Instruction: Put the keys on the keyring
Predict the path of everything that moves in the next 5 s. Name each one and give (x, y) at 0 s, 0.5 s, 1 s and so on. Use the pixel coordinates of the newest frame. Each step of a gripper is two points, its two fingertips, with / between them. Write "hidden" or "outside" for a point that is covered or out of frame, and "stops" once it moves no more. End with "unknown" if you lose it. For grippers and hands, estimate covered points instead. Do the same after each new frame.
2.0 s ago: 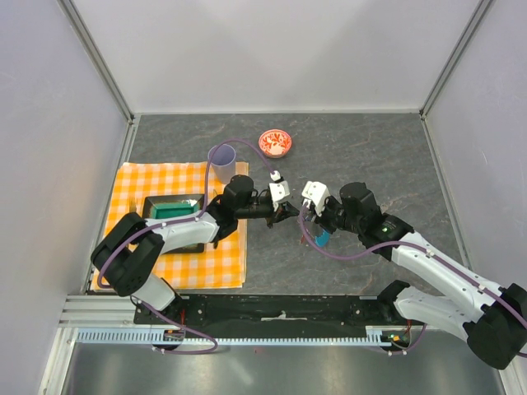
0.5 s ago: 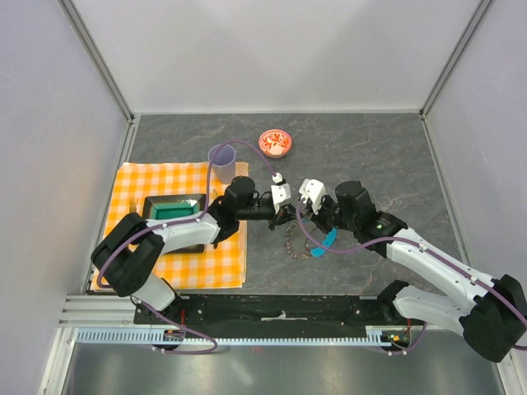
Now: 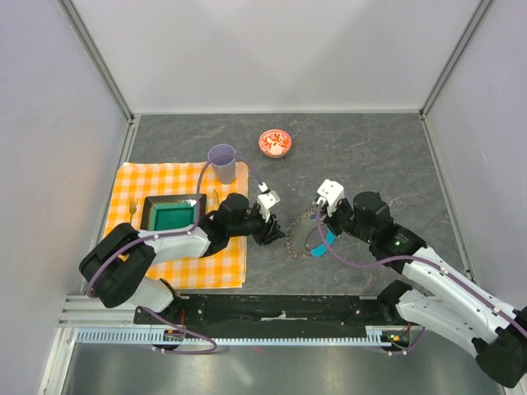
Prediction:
robot's left gripper: (280, 228)/(285, 234) (282, 224)/(289, 231) (288, 226)/(293, 231) (291, 234)/(296, 237) (282, 236)/(282, 236) (278, 233)/(284, 235) (284, 229)/(293, 234) (281, 233)/(281, 233) (290, 219)/(290, 219) (268, 226)/(276, 231) (270, 223)/(276, 227)

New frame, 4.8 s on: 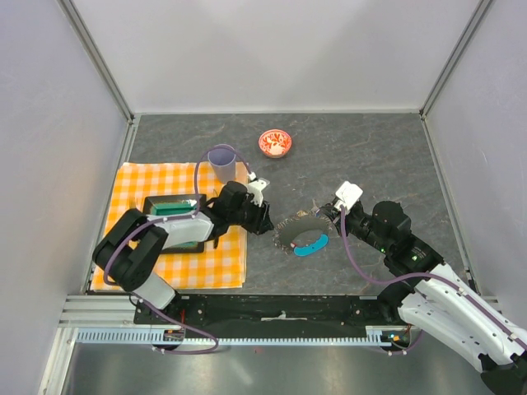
robot's left gripper: (266, 222)/(273, 227) (274, 226)/(278, 230) (277, 227)/(279, 228) (279, 230)/(279, 230) (278, 233)/(278, 233) (278, 232)/(278, 232) (280, 230)/(280, 230) (280, 229)/(282, 232) (279, 232)/(279, 232) (281, 232)/(281, 232) (283, 235)/(283, 235)
robot's right gripper: (322, 208)/(322, 208) (321, 208)/(321, 208) (321, 208)/(321, 208) (320, 208)/(320, 208) (320, 209)/(320, 209) (320, 209)/(320, 209) (320, 209)/(320, 209) (320, 209)/(320, 209) (320, 209)/(320, 209) (315, 213)/(315, 213) (312, 219)/(312, 219)

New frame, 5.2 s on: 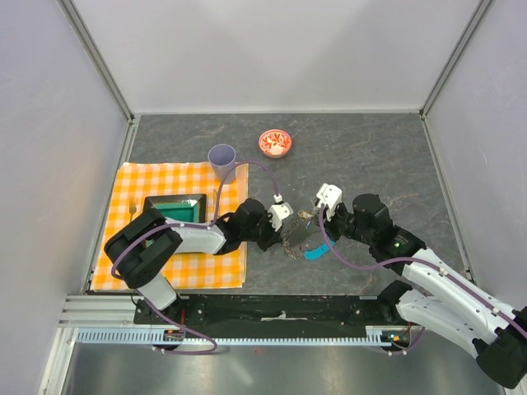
robot's left gripper: (281, 239)/(282, 239) (283, 237)/(284, 239) (284, 237)/(284, 237) (291, 222)/(291, 222) (290, 230)/(290, 230) (292, 235)/(292, 235) stops
robot's right gripper: (312, 219)/(312, 219) (312, 219)/(312, 219) (312, 219)/(312, 219) (315, 215)/(315, 215) (309, 226)/(309, 226) (306, 229)/(306, 229) (303, 232)/(303, 232) stops

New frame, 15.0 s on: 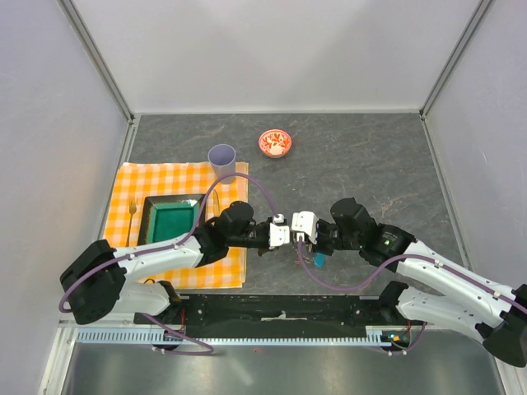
robot's right gripper: (301, 241)/(301, 241) (300, 242)/(300, 242) (300, 243)/(300, 243) (300, 242)/(300, 242) (307, 239)/(307, 239) (310, 234)/(310, 234) (310, 235)/(310, 235) (309, 236)/(309, 236) stops

